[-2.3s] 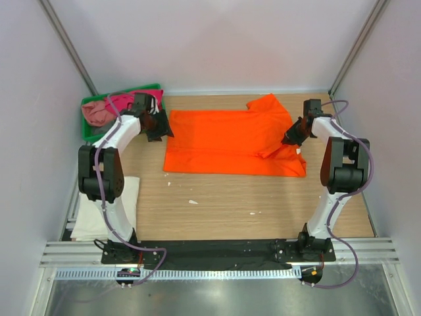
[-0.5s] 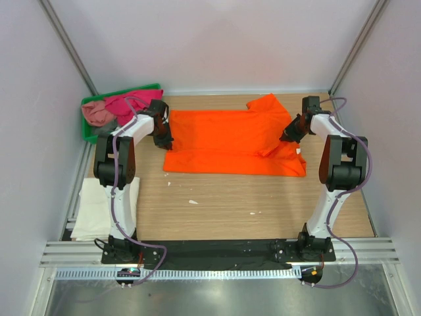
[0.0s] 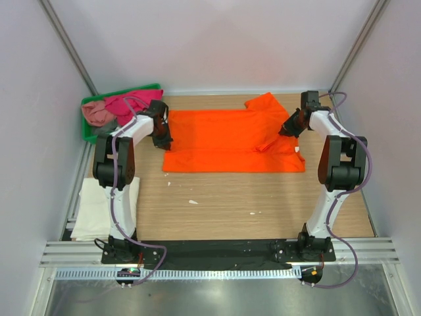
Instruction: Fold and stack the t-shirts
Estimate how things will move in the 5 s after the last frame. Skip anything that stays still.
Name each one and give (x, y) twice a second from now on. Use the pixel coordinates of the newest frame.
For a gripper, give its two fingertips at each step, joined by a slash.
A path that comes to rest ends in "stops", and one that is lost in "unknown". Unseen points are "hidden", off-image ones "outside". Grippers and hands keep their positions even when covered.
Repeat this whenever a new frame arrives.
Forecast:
orange t-shirt: (235, 138) (234, 136) (234, 136) (234, 136) (234, 136) (234, 137) (234, 140) (234, 147) (233, 161) (233, 161) (237, 162)
robot's left gripper: (169, 149)/(169, 149) (168, 148)/(168, 148) (161, 147)/(172, 144) (169, 145)/(176, 143) (174, 161)/(178, 159) (172, 165)/(175, 163) (169, 160)/(176, 157) (167, 170)/(174, 167) (161, 190)/(171, 185) (164, 181)/(173, 177) (167, 190)/(177, 184)
robot's right gripper: (280, 133)/(280, 133) (281, 135)/(281, 135) (279, 133)/(282, 135) (290, 138)/(295, 142) (293, 160)/(293, 160) (300, 164)/(300, 164) (294, 156)/(295, 156) (292, 166)/(293, 167) (300, 184)/(303, 187) (293, 168)/(295, 170) (298, 182)/(300, 184)

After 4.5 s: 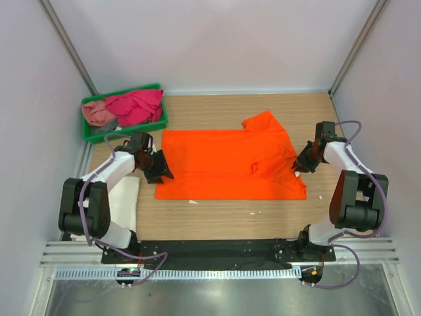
orange t-shirt: (233, 161) (237, 162) (237, 162) (237, 162) (237, 162) (237, 162) (237, 162) (237, 162) (239, 162) (242, 163) (240, 165)
robot's left gripper: (164, 181)/(173, 177) (167, 190)/(177, 184) (158, 140)/(172, 136) (164, 136)/(172, 135) (163, 134)/(171, 132) (165, 139)/(174, 137) (179, 164)/(188, 162) (176, 181)/(185, 178) (175, 188)/(185, 184) (179, 192)/(188, 187) (171, 156)/(186, 152)
robot's right gripper: (293, 168)/(295, 170) (298, 182)/(300, 184) (296, 133)/(303, 140) (288, 110)/(293, 113) (270, 115)/(277, 117) (271, 115)/(278, 118) (278, 117)/(289, 120) (263, 166)/(273, 167) (267, 187)/(278, 188) (277, 190)/(289, 193) (280, 145)/(292, 148)

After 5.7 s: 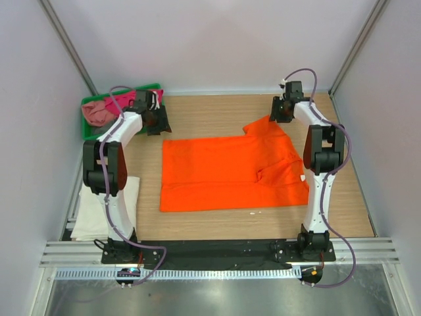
robot's left gripper: (161, 133)/(171, 131) (161, 138)/(171, 135) (159, 138)/(169, 136) (160, 139)/(169, 136) (157, 141)/(167, 138) (157, 141)/(165, 138) (163, 136)/(173, 134) (164, 138)/(173, 137) (170, 138)/(171, 138) stops
robot's right gripper: (270, 120)/(277, 121) (269, 122)/(276, 123) (271, 123)/(279, 123) (273, 124)/(284, 124) (271, 125)/(280, 125) (274, 124)/(274, 124) (274, 124)/(274, 124) (274, 124)/(274, 124) (274, 124)/(274, 124) (277, 127)/(277, 127) (285, 127)/(285, 127)

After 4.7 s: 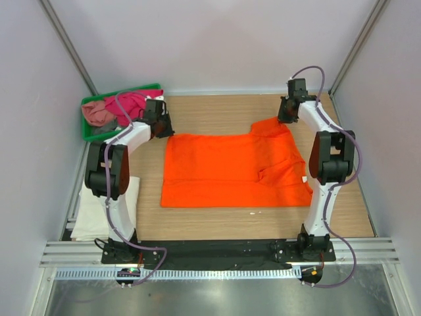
orange t-shirt: (238, 168) (237, 171) (237, 179) (237, 182) (237, 182) (237, 182) (237, 182) (237, 183) (237, 185) stops
robot's left gripper: (172, 133)/(172, 133) (170, 138)/(170, 138) (164, 150)/(164, 150) (165, 162)/(165, 162) (165, 165)/(166, 165) (154, 164)/(163, 161) (184, 164)/(188, 163) (184, 170)/(187, 168) (179, 180)/(183, 179) (175, 176)/(179, 175) (170, 184)/(174, 183)
robot's right gripper: (281, 122)/(281, 122) (286, 135)/(286, 135) (294, 154)/(294, 154) (295, 167)/(295, 167) (294, 169)/(294, 169) (294, 168)/(302, 171) (248, 157)/(253, 158) (244, 164)/(246, 165) (247, 180)/(249, 181) (245, 169)/(248, 170) (261, 165)/(267, 168)

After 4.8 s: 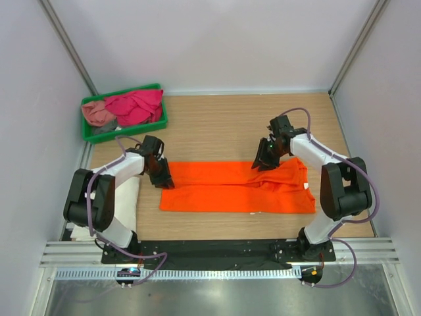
robot's left gripper: (170, 187)/(174, 185) (186, 169)/(189, 168) (204, 176)/(207, 175) (204, 176)/(207, 175) (222, 167)/(228, 165) (250, 161)/(255, 159) (265, 169)/(269, 168) (267, 183)/(271, 182) (258, 184)/(263, 184) (251, 172)/(256, 171) (246, 172)/(250, 172)
robot's right gripper: (253, 167)/(259, 170) (258, 157)/(264, 159) (255, 167)/(261, 169) (257, 180)/(263, 183) (278, 155)/(285, 159) (289, 162)/(296, 166) (289, 165)/(295, 168) (289, 179)/(294, 182) (293, 180)/(301, 185) (296, 159)/(303, 164) (294, 158)/(300, 162)

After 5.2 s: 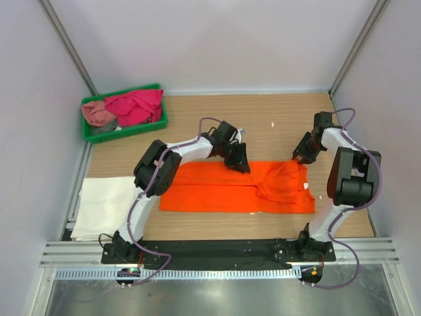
robot's left gripper: (245, 172)/(250, 171) (245, 172)/(250, 171) (245, 172)/(250, 171) (243, 176)/(250, 175) (249, 193)/(256, 193) (250, 196)/(258, 195) (251, 196)/(259, 195) (249, 197)/(256, 197) (241, 171)/(247, 171) (215, 168)/(220, 166) (210, 170)/(216, 168)
robot's right gripper: (294, 159)/(300, 163) (301, 163)/(301, 163) (301, 166)/(310, 172) (294, 190)/(303, 197) (288, 203)/(295, 208) (289, 202)/(292, 205) (290, 209)/(290, 209) (291, 198)/(297, 204) (303, 163)/(303, 163) (304, 174)/(304, 174) (308, 174)/(310, 176)

